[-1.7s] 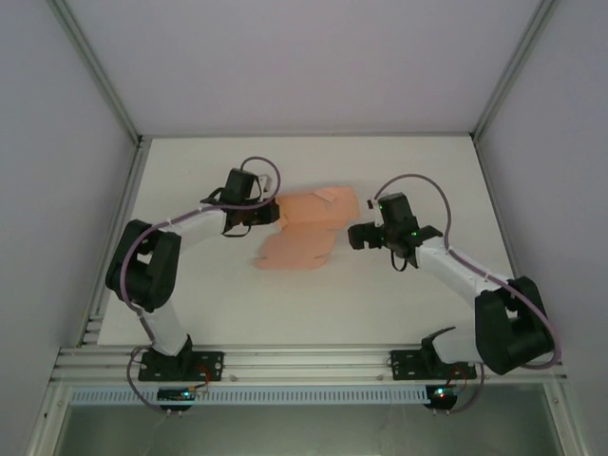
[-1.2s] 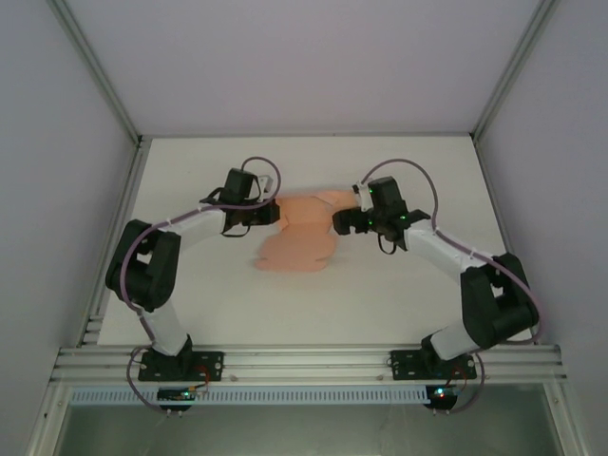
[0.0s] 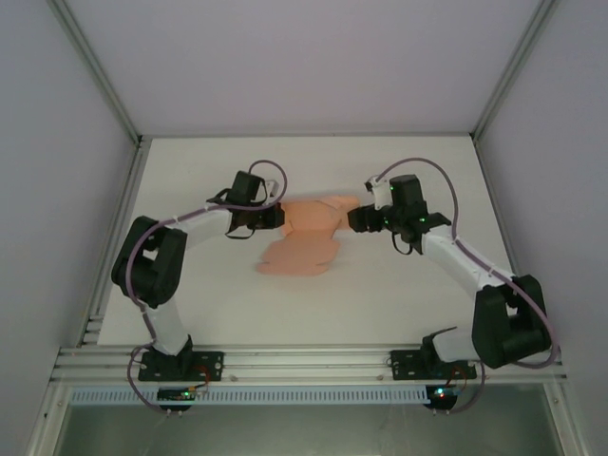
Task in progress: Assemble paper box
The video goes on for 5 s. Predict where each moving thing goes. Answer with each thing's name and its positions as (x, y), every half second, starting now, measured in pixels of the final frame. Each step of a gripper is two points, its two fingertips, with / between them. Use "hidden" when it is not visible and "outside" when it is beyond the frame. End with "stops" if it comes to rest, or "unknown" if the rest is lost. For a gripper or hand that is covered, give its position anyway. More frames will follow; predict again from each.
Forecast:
robot's right gripper: (350, 213)/(369, 207) (348, 216)/(349, 215) (326, 223)/(326, 222) (314, 230)/(321, 224) (351, 202)/(383, 190) (367, 214)/(393, 213) (331, 227)/(346, 219) (314, 229)/(328, 220) (319, 222)/(333, 216) (334, 210)/(335, 210) (341, 210)/(342, 210)

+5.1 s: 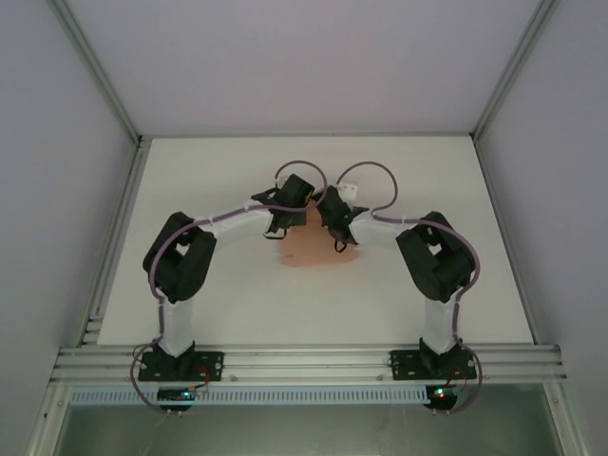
orange cardboard box: (316, 233) (323, 232) (323, 232) (324, 233) (327, 233) (330, 234) (329, 235) (331, 233) (328, 233) stops
robot's left gripper: (292, 209)/(292, 209) (296, 209)/(296, 209) (296, 209)/(296, 209) (300, 210)/(300, 210) (305, 211)/(305, 211) (303, 211)/(303, 211) stops
robot's right gripper: (341, 209)/(342, 209) (341, 206)/(351, 207) (340, 204)/(346, 204) (350, 208)/(352, 208) (355, 210)/(357, 210) (350, 208)/(361, 208) (347, 210)/(362, 210) (345, 210)/(358, 213) (339, 206)/(354, 209) (336, 203)/(349, 204) (342, 212)/(352, 212)

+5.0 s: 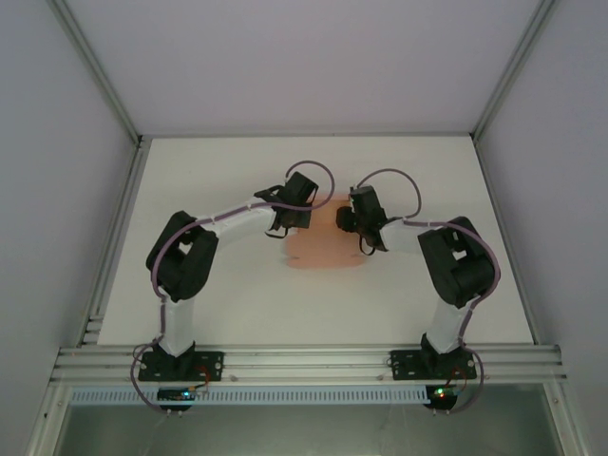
robot's right gripper: (341, 212)/(352, 212) (351, 212)/(352, 212) (354, 211)/(355, 211) (352, 211)/(359, 212) (352, 217)/(356, 217) (352, 218)/(355, 218) (332, 212)/(363, 211) (349, 215)/(381, 213) (364, 224)/(384, 225) (344, 219)/(357, 217) (336, 214)/(347, 213)

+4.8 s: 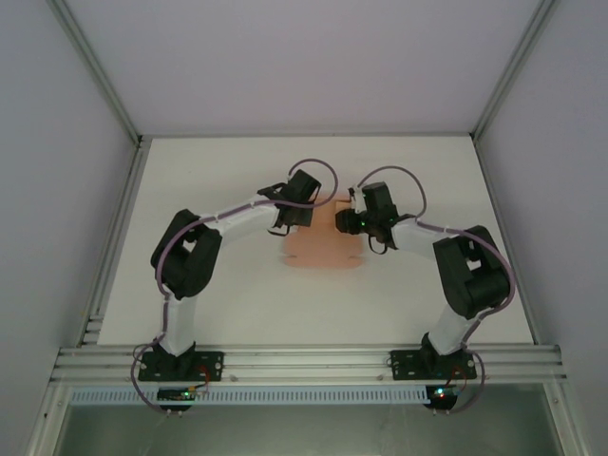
orange cardboard box: (325, 234) (327, 233) (330, 233) (333, 232) stops
robot's left gripper: (301, 210)/(301, 210) (300, 210)/(300, 210) (304, 210)/(304, 210) (307, 210)/(307, 210) (307, 211)/(307, 211) (308, 209)/(308, 209) (310, 209)/(310, 209) stops
robot's right gripper: (337, 216)/(349, 215) (342, 210)/(349, 211) (352, 208)/(354, 208) (354, 207)/(359, 208) (352, 206)/(360, 208) (354, 206)/(357, 206) (360, 214)/(362, 214) (364, 216)/(365, 217) (365, 213)/(368, 214) (362, 209)/(373, 213) (359, 209)/(372, 211)

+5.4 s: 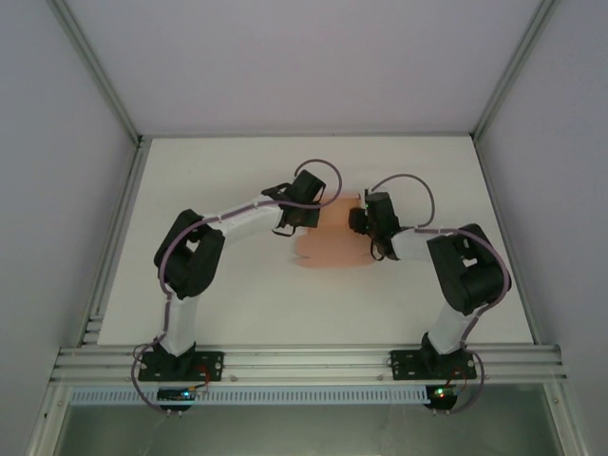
orange cardboard box: (335, 234) (340, 235) (341, 234) (325, 245) (308, 258) (291, 271) (296, 272) (293, 269) (295, 262) (299, 254) (301, 250)
robot's left gripper: (308, 212)/(308, 212) (312, 213)/(312, 213) (312, 213)/(312, 213) (307, 212)/(307, 212) (300, 212)/(300, 212) (289, 232)/(289, 232) (289, 252)/(291, 255) (286, 251)/(286, 252) (286, 237)/(286, 238) (304, 206)/(313, 237) (235, 164)/(269, 182)
robot's right gripper: (355, 211)/(367, 212) (362, 212)/(363, 212) (361, 210)/(362, 210) (349, 211)/(376, 210) (342, 203)/(375, 198) (369, 211)/(401, 211) (371, 221)/(400, 223) (373, 220)/(402, 222) (375, 219)/(405, 222) (376, 218)/(406, 221) (334, 223)/(357, 210)

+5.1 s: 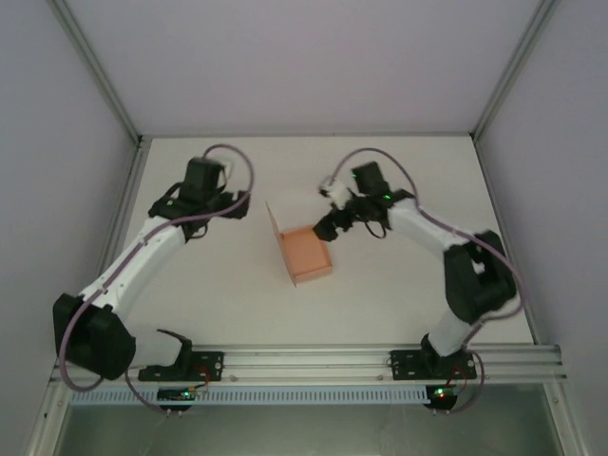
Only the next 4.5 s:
orange cardboard box: (301, 250) (293, 243) (291, 235) (299, 228) (307, 222) (310, 219) (310, 219) (310, 214) (311, 206) (313, 199)
robot's left gripper: (207, 186)/(243, 193) (181, 233)/(214, 223) (186, 230)/(217, 220) (197, 222)/(228, 213) (243, 194)/(268, 205) (272, 190)/(282, 200) (283, 200)/(286, 204) (288, 191)/(288, 191) (289, 176)/(289, 176) (291, 179)/(291, 179)
robot's right gripper: (313, 227)/(330, 204) (299, 236)/(302, 221) (321, 224)/(326, 221) (327, 248)/(339, 248) (330, 217)/(362, 204) (334, 202)/(345, 189) (337, 205)/(339, 203) (340, 196)/(340, 196) (335, 179)/(335, 179) (333, 181)/(334, 181)

